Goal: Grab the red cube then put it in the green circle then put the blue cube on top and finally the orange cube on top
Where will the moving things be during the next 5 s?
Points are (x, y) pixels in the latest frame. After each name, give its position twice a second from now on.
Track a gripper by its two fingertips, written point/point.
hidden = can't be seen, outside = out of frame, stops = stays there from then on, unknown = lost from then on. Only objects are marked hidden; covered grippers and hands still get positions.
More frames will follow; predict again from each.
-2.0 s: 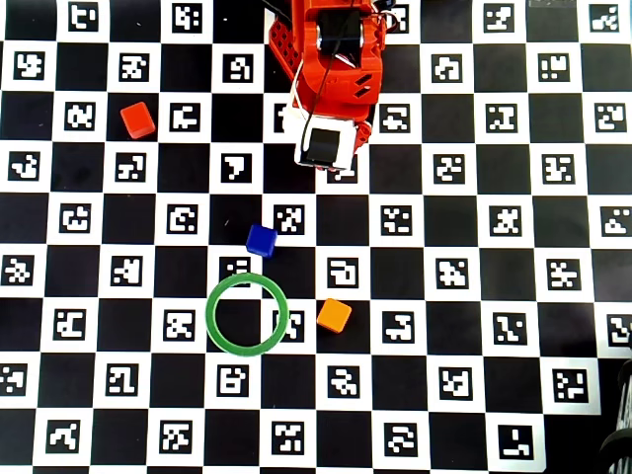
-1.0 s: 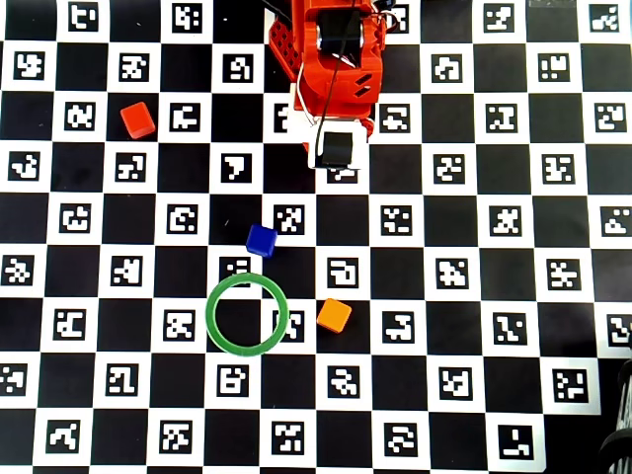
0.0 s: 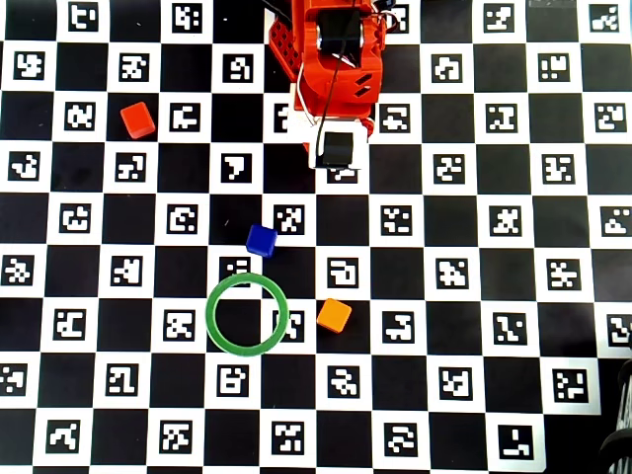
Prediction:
red robot gripper: (339, 165)/(330, 165) (338, 167)/(328, 167) (317, 182)/(308, 171) (237, 202)/(236, 160) (158, 222)/(163, 148) (139, 201)/(141, 130) (119, 180)/(120, 112) (117, 169)/(113, 102) (135, 173)/(127, 105) (140, 176)/(130, 106) (146, 180)/(133, 115)

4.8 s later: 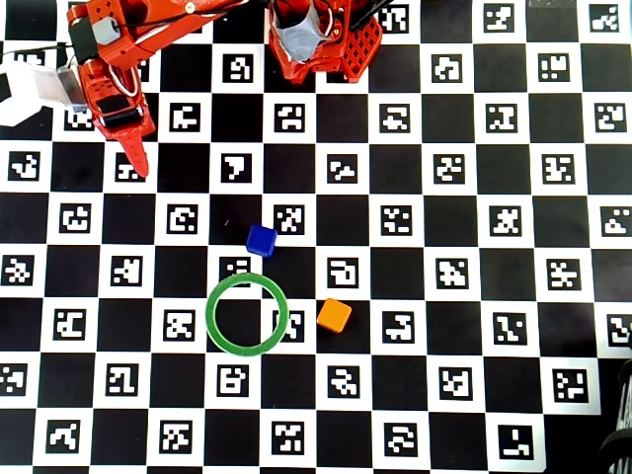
red robot gripper: (145, 177)/(130, 106) (148, 185)/(137, 128) (151, 193)/(143, 151) (154, 200)/(149, 174) (227, 281)/(230, 254) (248, 309)/(252, 281) (245, 322)/(249, 294) (246, 323)/(250, 294) (247, 324)/(251, 294) (240, 344)/(249, 291) (231, 342)/(244, 277)

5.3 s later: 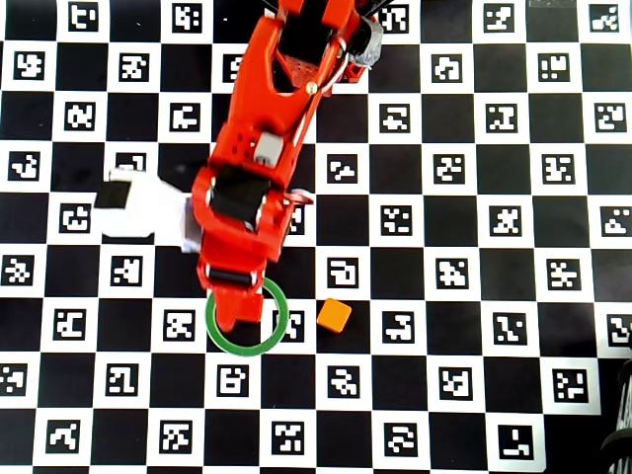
red robot gripper: (225, 331)/(240, 265) (240, 281)/(250, 219) (251, 274)/(258, 218) (253, 283)/(263, 224) (252, 286)/(265, 226) (251, 281)/(265, 226) (255, 264)/(265, 226) (256, 253)/(264, 226) (254, 267)/(260, 239) (250, 296)/(254, 268) (245, 318)/(250, 290)

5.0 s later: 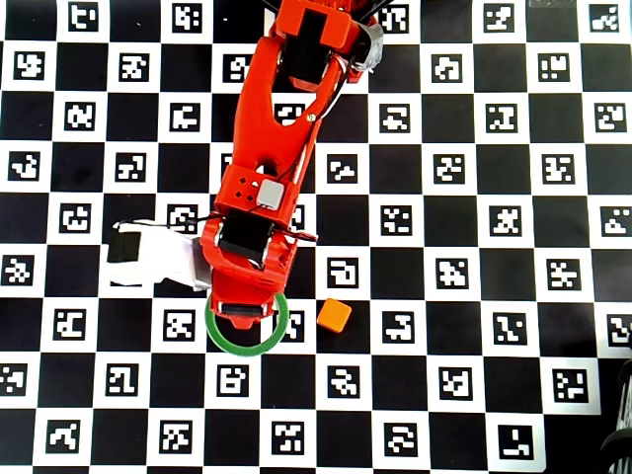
red robot gripper: (245, 318)/(250, 290) (245, 320)/(250, 291) (246, 331)/(252, 287) (246, 341)/(254, 283) (285, 350)/(291, 282) (342, 353)/(343, 287) (339, 356)/(342, 294) (335, 365)/(342, 299) (320, 366)/(341, 300) (315, 363)/(341, 301) (324, 337)/(338, 301)

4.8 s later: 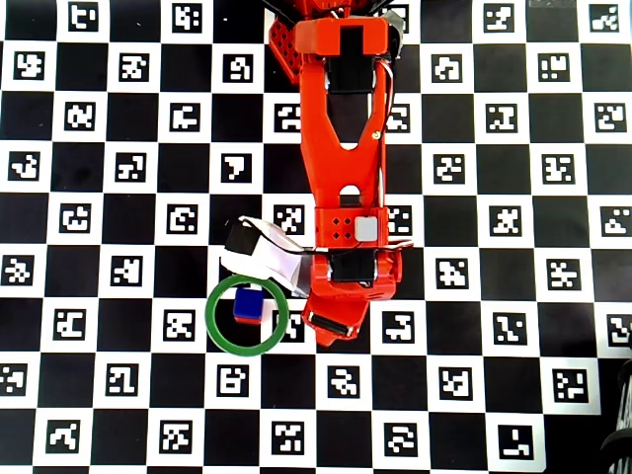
red robot gripper: (325, 344)/(341, 301) (323, 328)/(334, 301) (297, 330)/(305, 302) (263, 320)/(268, 291) (244, 319)/(249, 290) (243, 324)/(249, 289) (243, 329)/(250, 289) (238, 329)/(250, 273) (245, 310)/(258, 251) (285, 245)/(285, 225) (310, 201)/(303, 193)

